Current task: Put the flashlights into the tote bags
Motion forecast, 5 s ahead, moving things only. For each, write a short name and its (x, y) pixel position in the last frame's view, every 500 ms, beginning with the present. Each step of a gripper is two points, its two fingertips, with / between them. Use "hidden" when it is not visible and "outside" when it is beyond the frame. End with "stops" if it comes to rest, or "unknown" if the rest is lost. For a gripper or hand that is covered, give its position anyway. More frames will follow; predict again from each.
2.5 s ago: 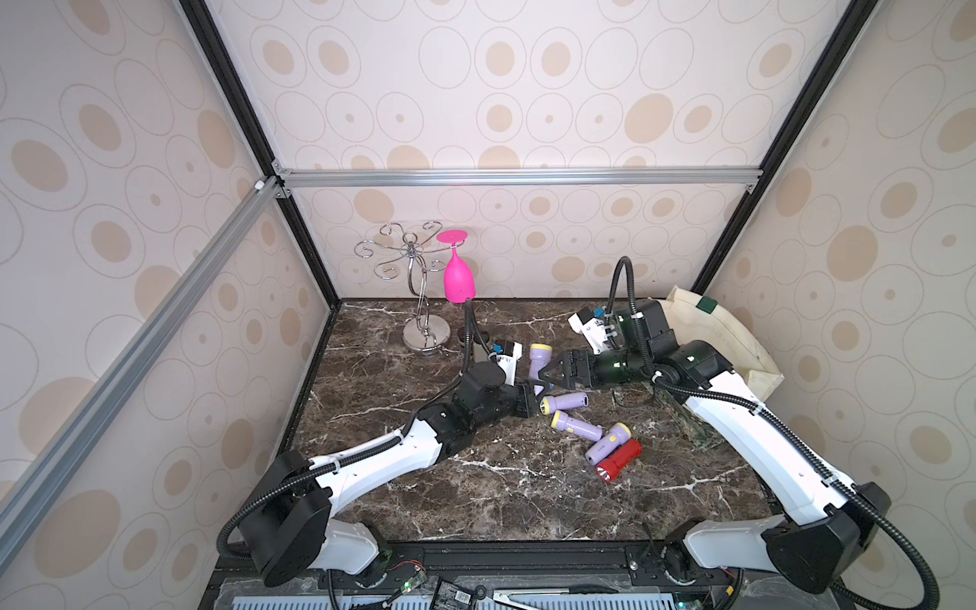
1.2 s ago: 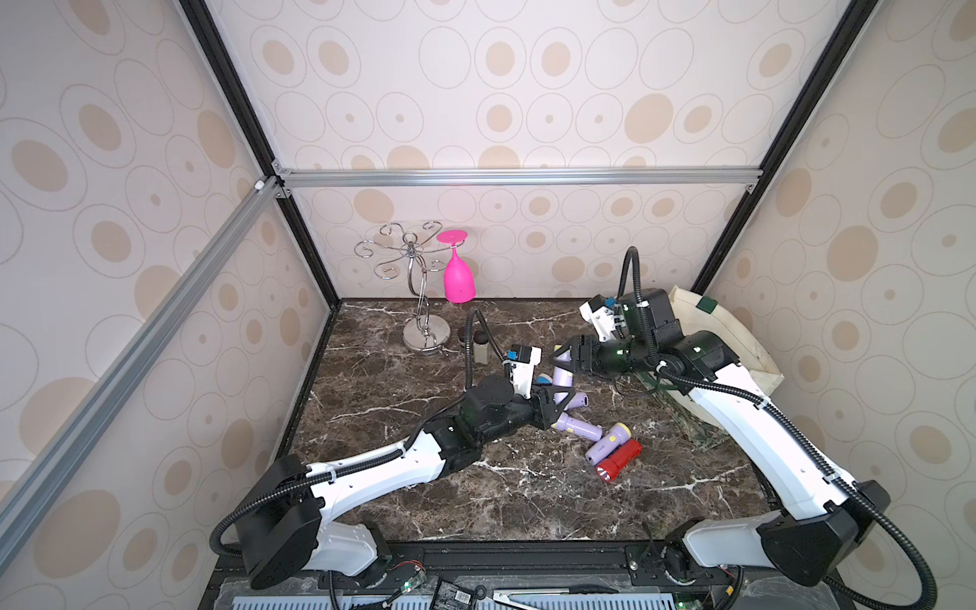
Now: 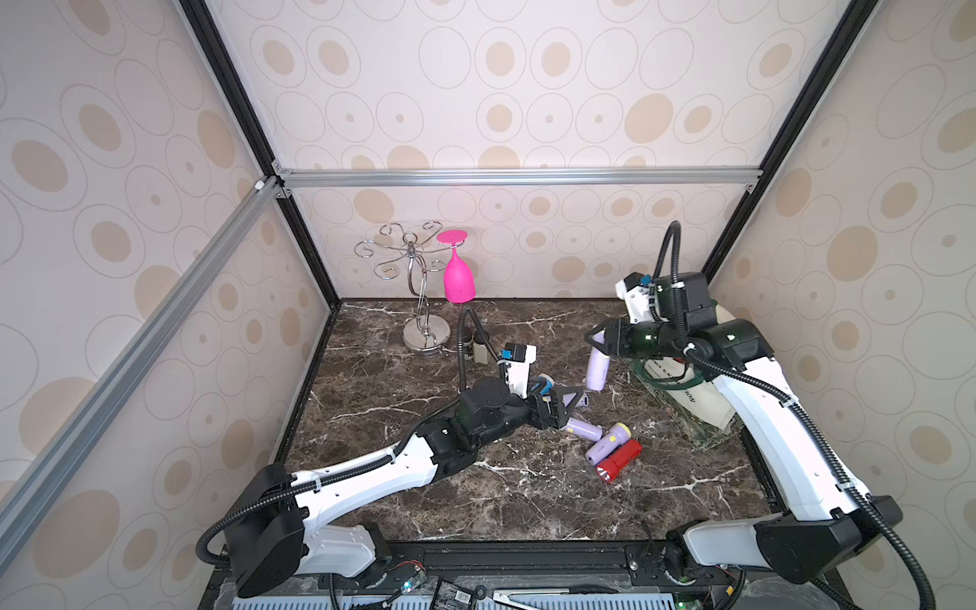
purple flashlight: (598, 366) (657, 319) (688, 313) (698, 329) (688, 345) (672, 358) hidden hidden hidden hidden hidden
robot's left gripper: (551, 385)/(582, 391) (528, 384)/(561, 388) (524, 386)/(558, 390) (523, 390)/(558, 397) (525, 400)/(561, 406) (516, 401)/(550, 401) (522, 397)/(545, 398) (523, 401)/(544, 403) (530, 398)/(548, 400) (527, 404)/(543, 407) (530, 404)/(539, 405)
robot's right gripper: (588, 337)/(602, 339) (651, 292)/(668, 297) (685, 291)/(703, 296) (688, 316)/(706, 320) (678, 331)/(695, 336) (664, 300)/(699, 309) (603, 310)/(642, 310) (585, 376)/(621, 374) (576, 383)/(610, 382) stops

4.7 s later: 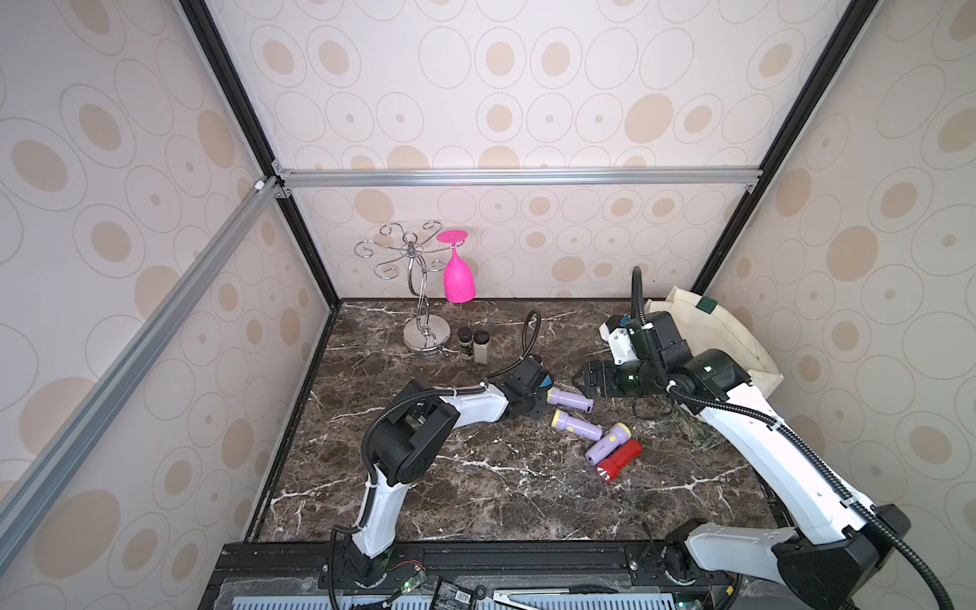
blue flashlight: (538, 389) (529, 395) (534, 376) (551, 384) (555, 387) (557, 386) (610, 368) (663, 335) (684, 336) (675, 347) (666, 356)
robot's left gripper: (532, 402)/(542, 404) (525, 407)/(534, 408) (536, 392)/(545, 392) (554, 398)/(561, 399) (558, 401)/(565, 402) (554, 399)/(569, 401) (536, 400)/(566, 404) (542, 407)/(574, 416) (549, 414)/(582, 424) (568, 424)/(598, 434) (577, 432)/(608, 443)
robot's right gripper: (574, 381)/(606, 380) (570, 382)/(602, 382) (545, 378)/(569, 383) (537, 374)/(555, 381) (542, 371)/(558, 375) (544, 368)/(555, 372) (597, 344)/(614, 345) (654, 312)/(675, 314) (675, 316)/(695, 318) (667, 334)/(686, 336) (658, 328)/(688, 334)

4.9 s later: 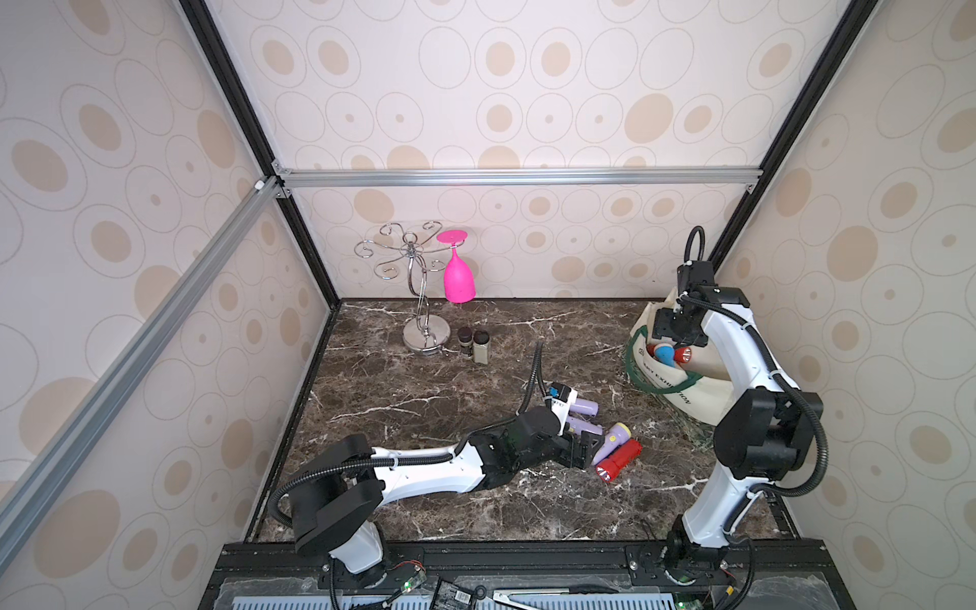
red flashlight: (619, 459) (619, 459) (619, 459) (624, 462) (625, 463) (627, 464) (616, 447) (580, 384) (576, 379) (571, 368) (574, 368)
robot's left gripper: (574, 430)/(604, 441) (593, 441)/(620, 452) (618, 449)/(642, 462) (611, 463)/(633, 478) (609, 471)/(628, 486) (610, 477)/(625, 488) (599, 460)/(616, 469) (573, 403)/(590, 406) (572, 388)/(588, 391) (566, 386)/(582, 388) (564, 389)/(580, 390)
robot's right gripper: (658, 333)/(685, 338) (655, 310)/(690, 317) (641, 317)/(678, 325) (639, 360)/(676, 369) (636, 366)/(673, 375) (637, 365)/(672, 374) (620, 351)/(651, 356) (590, 345)/(613, 352) (557, 360)/(575, 367) (556, 361)/(569, 366) (557, 363)/(565, 367)

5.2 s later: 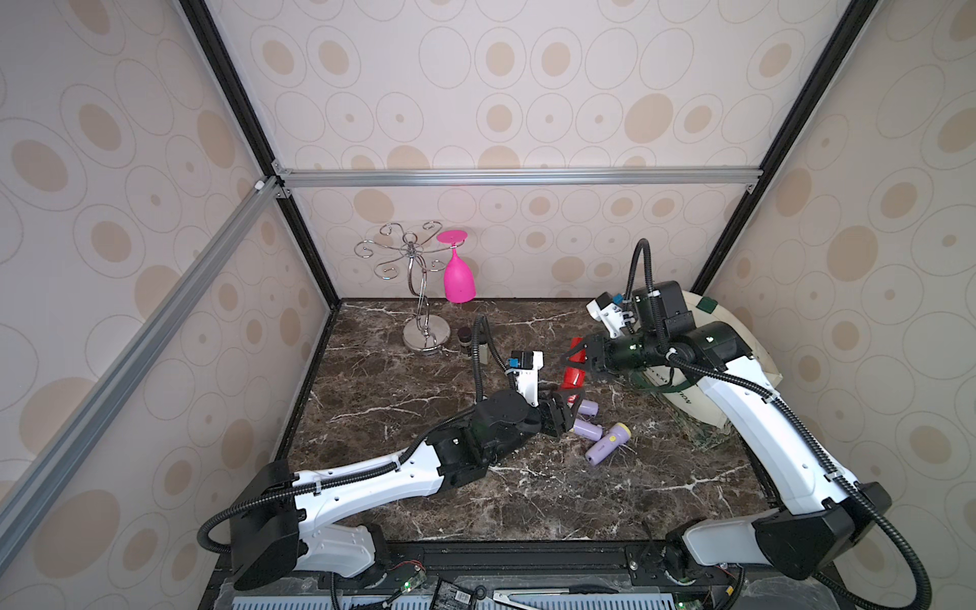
red flashlight: (575, 368) (620, 348) (664, 329) (688, 329) (685, 348) (685, 353) (686, 361) stops
robot's left gripper: (560, 389)/(583, 391) (546, 398)/(582, 403) (573, 412)/(611, 425) (597, 416)/(635, 432) (595, 417)/(634, 432) (587, 423)/(625, 438) (585, 431)/(620, 446) (583, 449)/(613, 464) (590, 454)/(617, 468) (596, 457)/(615, 467) (600, 460)/(615, 468)
robot's right gripper: (564, 360)/(573, 363) (627, 313)/(639, 317) (667, 300)/(680, 304) (681, 319)/(695, 322) (677, 339)/(691, 342) (672, 337)/(696, 343) (659, 311)/(692, 320) (622, 321)/(655, 326) (619, 337)/(652, 342) (617, 340)/(650, 345) (616, 347)/(648, 352)

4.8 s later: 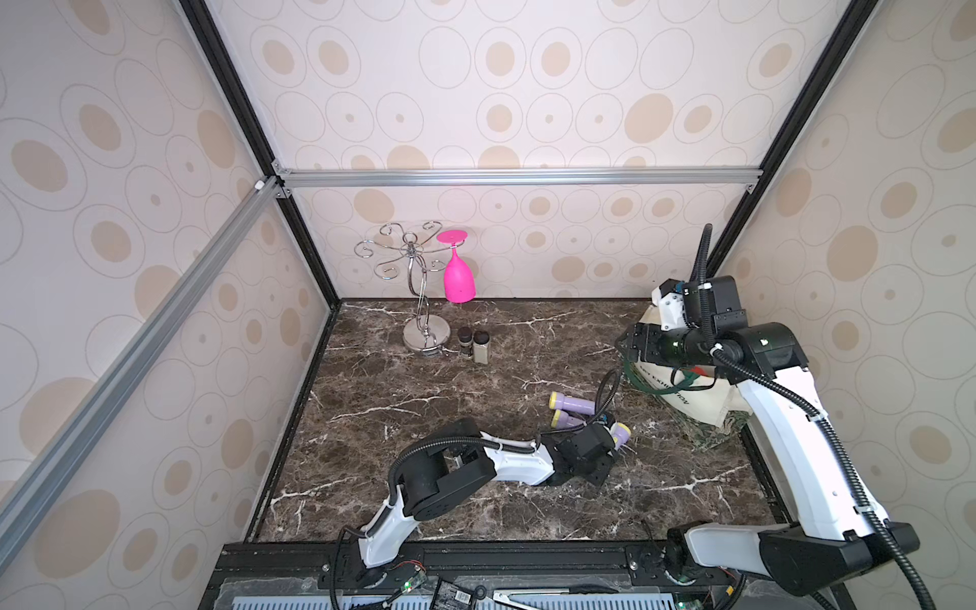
purple flashlight: (608, 444) (612, 445) (595, 451) (585, 418) (581, 392) (581, 392) (582, 391) (598, 382) (638, 352) (674, 332) (688, 342)
robot's left gripper: (599, 459)/(614, 467) (602, 461)/(614, 468) (581, 468)/(593, 473) (576, 436)/(588, 438) (576, 415)/(587, 418) (576, 414)/(588, 417) (576, 414)/(587, 416) (563, 410)/(597, 417) (559, 414)/(594, 420) (563, 425)/(597, 431) (578, 428)/(605, 427)
robot's right gripper: (616, 344)/(649, 349) (616, 350)/(648, 355) (610, 362)/(639, 367) (594, 374)/(615, 380) (580, 367)/(593, 379) (578, 367)/(587, 377) (577, 370)/(585, 377) (590, 362)/(601, 366) (638, 321)/(655, 325) (666, 309)/(685, 311) (678, 319)/(698, 321)

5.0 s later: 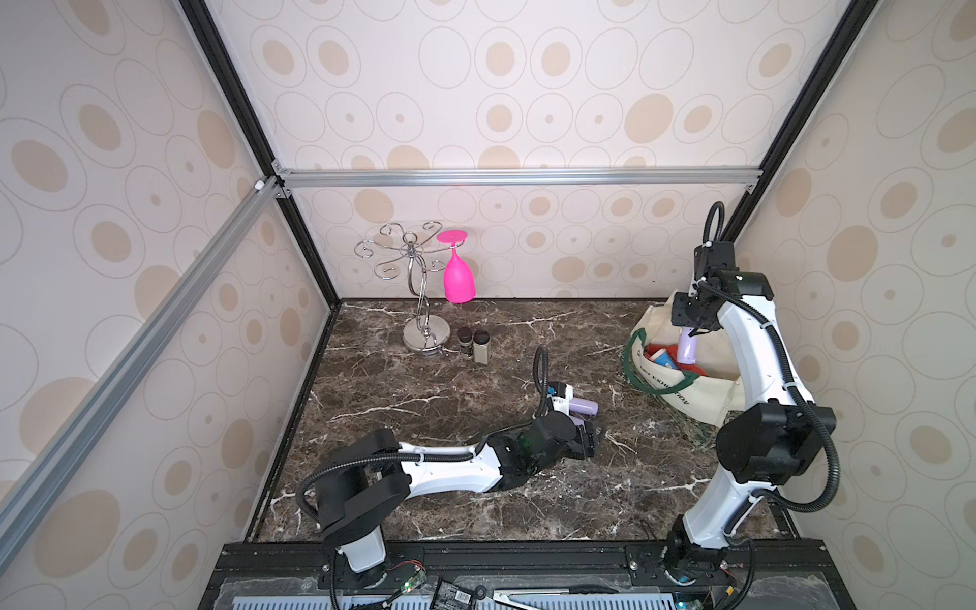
purple flashlight: (688, 342) (683, 349) (677, 364) (677, 366) hidden hidden hidden hidden hidden hidden hidden
purple flashlight: (569, 422) (569, 422) (569, 422) hidden hidden hidden hidden hidden (558, 422) (547, 422) (522, 436)
robot's left gripper: (578, 428)/(605, 427) (572, 441)/(599, 437) (566, 443)/(596, 435) (564, 436)/(592, 425) (561, 432)/(589, 420) (555, 427)/(582, 418) (543, 435)/(567, 429) (534, 441)/(555, 436) (534, 440)/(557, 436) (529, 442)/(542, 440) (517, 454)/(529, 452)
robot's right gripper: (678, 319)/(698, 321) (673, 335)/(692, 337) (666, 318)/(698, 323) (632, 300)/(666, 301) (628, 332)/(664, 332) (625, 337)/(661, 337) (625, 337)/(661, 337) (620, 338)/(656, 338) (621, 346)/(656, 346) (622, 350)/(657, 351) (608, 386)/(636, 387)

